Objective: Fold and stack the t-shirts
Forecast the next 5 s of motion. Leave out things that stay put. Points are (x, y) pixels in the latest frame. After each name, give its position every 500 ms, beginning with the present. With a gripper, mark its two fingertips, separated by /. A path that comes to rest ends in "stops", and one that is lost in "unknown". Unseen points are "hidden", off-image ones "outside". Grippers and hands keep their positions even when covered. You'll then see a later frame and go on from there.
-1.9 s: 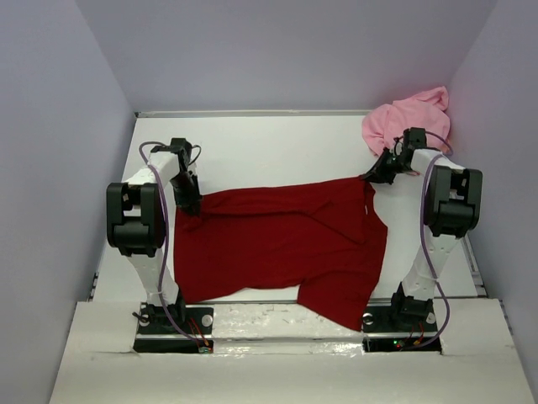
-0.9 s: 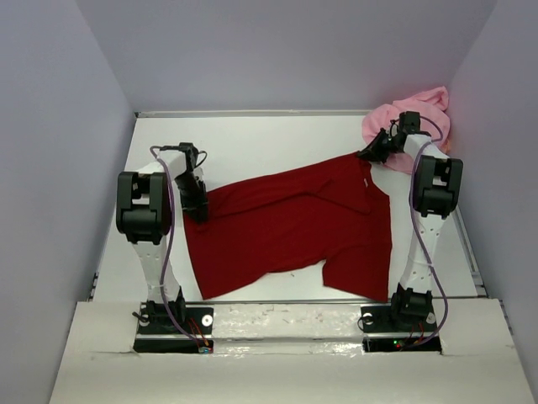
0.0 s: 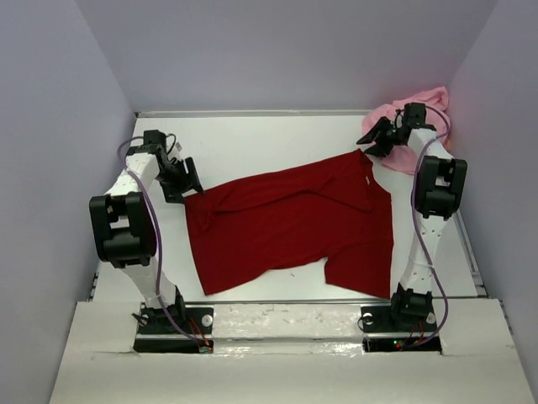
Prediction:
robot's left gripper: (188, 202)/(205, 194) (191, 220)/(205, 207) (188, 214)/(201, 201) (188, 212)/(200, 199) (189, 214)/(201, 199) (192, 218)/(203, 203) (192, 213)/(202, 198) (187, 201)/(197, 186) (187, 206)/(197, 190) stops
robot's right gripper: (358, 143)/(365, 151) (361, 142)/(367, 149) (356, 181)/(361, 187) (354, 198)/(356, 200) (354, 206)/(354, 206) (355, 206)/(355, 206) (355, 207)/(355, 207) (352, 214)/(352, 214) stops

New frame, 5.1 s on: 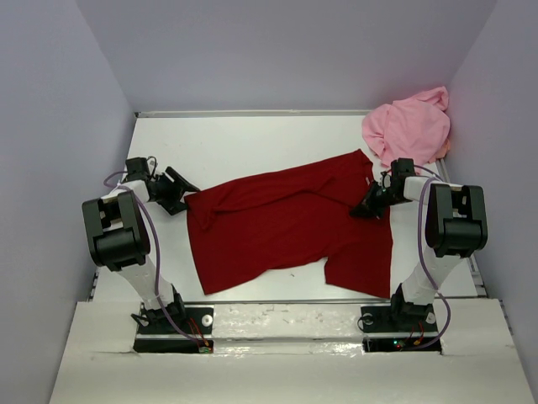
robot's left gripper: (189, 205)/(198, 190) (191, 200)/(196, 192) (194, 199)/(195, 198) (188, 194)/(188, 192) (179, 186)/(180, 185) (177, 195)/(184, 184) (183, 210)/(190, 199) (186, 212)/(189, 207) (184, 205)/(187, 200) (186, 204)/(188, 200) (193, 200)/(195, 196)

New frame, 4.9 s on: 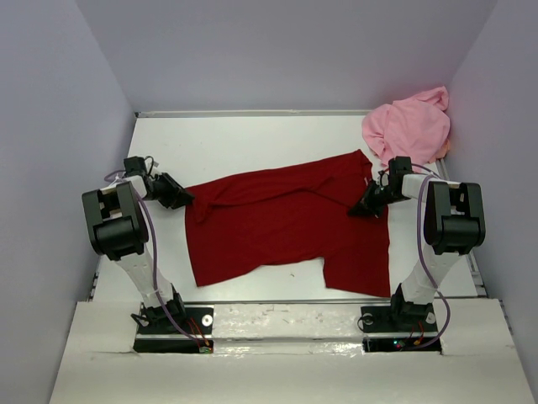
robot's left gripper: (192, 200)/(194, 196) (191, 191)/(192, 189) (190, 191)/(190, 191) (185, 190)/(185, 190) (175, 189)/(181, 181) (174, 192)/(183, 181) (201, 185)/(210, 175) (247, 183)/(255, 175) (265, 175)/(273, 169) (271, 187)/(279, 180) (266, 197)/(275, 191)
robot's right gripper: (350, 214)/(350, 214) (350, 214)/(350, 214) (350, 214)/(350, 214) (350, 214)/(350, 214) (350, 214)/(350, 214) (350, 213)/(350, 213) (349, 212)/(349, 212) (351, 204)/(351, 204) (351, 187)/(351, 187) (332, 167)/(340, 174) (322, 164)/(329, 170)

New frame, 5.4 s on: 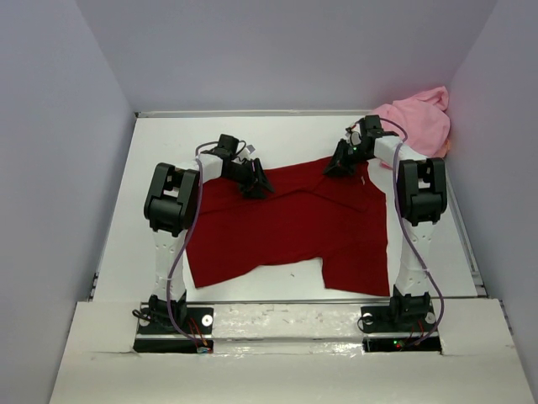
robot's right gripper: (323, 174)/(324, 175) (324, 178)/(324, 178) (323, 191)/(323, 191) (319, 195)/(319, 195) (313, 197)/(313, 197) (310, 210)/(312, 212) (307, 208)/(317, 214) (311, 183)/(319, 188) (324, 164)/(329, 167) (333, 163)/(337, 166) (337, 163)/(337, 163)

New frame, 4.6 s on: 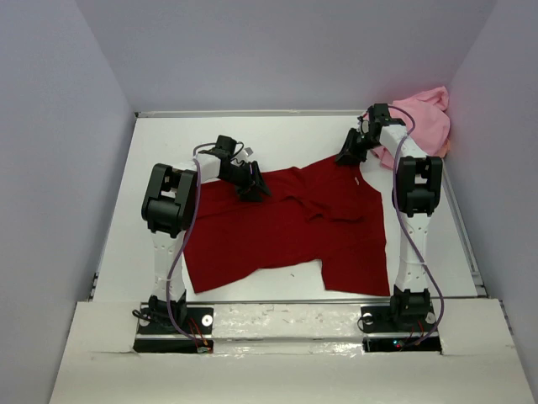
robot's left gripper: (262, 201)/(271, 195) (260, 202)/(269, 196) (255, 203)/(264, 197) (252, 203)/(262, 196) (251, 179)/(262, 173) (279, 175)/(289, 172) (285, 176)/(296, 175) (290, 178)/(299, 176) (288, 179)/(291, 179) stops
robot's right gripper: (335, 162)/(338, 164) (338, 163)/(338, 163) (341, 156)/(341, 156) (345, 155)/(345, 155) (355, 129)/(361, 134) (328, 181)/(337, 184) (329, 208)/(338, 210) (322, 217)/(329, 219) (311, 213)/(318, 215) (307, 209)/(313, 211) (303, 209)/(308, 210)

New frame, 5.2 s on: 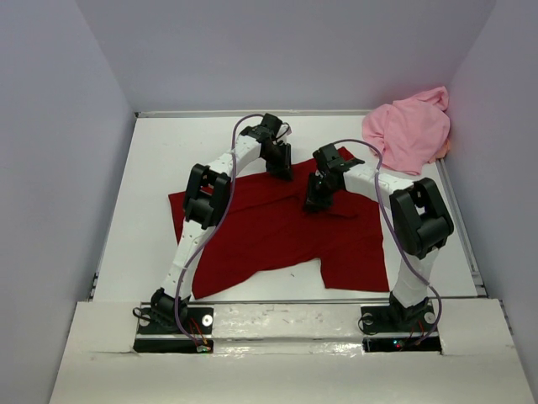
robot's right gripper: (303, 209)/(308, 211) (302, 210)/(309, 212) (304, 211)/(311, 213) (309, 212)/(310, 212) (310, 215)/(310, 215) (304, 216)/(311, 218) (319, 205)/(325, 204) (316, 205)/(324, 204) (313, 206)/(319, 206) (314, 208)/(314, 208) (311, 211)/(311, 211)

